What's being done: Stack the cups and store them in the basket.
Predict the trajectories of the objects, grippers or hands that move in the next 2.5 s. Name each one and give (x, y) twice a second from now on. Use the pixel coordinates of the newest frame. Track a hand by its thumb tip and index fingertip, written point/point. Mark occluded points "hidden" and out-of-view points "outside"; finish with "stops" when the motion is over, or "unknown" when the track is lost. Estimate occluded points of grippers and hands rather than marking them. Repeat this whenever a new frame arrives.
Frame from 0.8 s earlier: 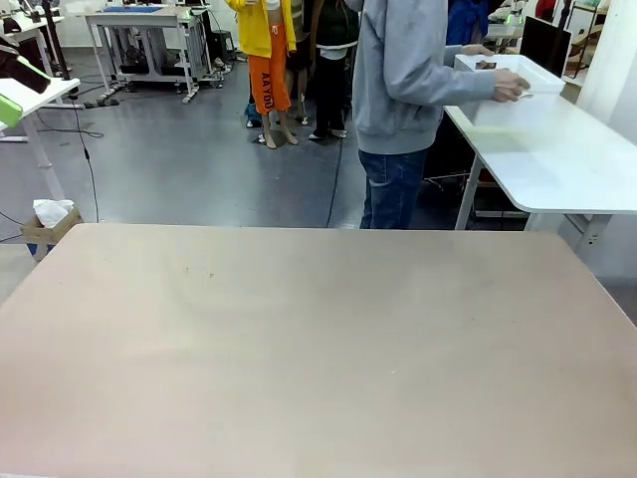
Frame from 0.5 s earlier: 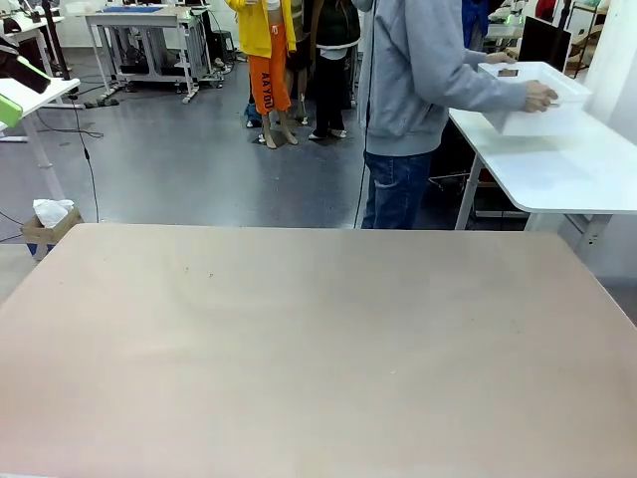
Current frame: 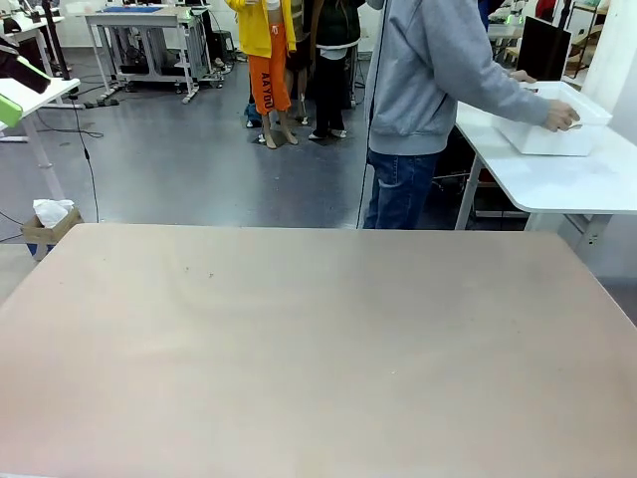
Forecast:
human hand on the left: (535, 81)/(533, 90) (530, 84)/(521, 86) outside outside outside outside
human hand on the right: (571, 110)/(579, 119) (567, 115)/(572, 124) (459, 166)/(458, 176) (415, 187)/(411, 197) stops

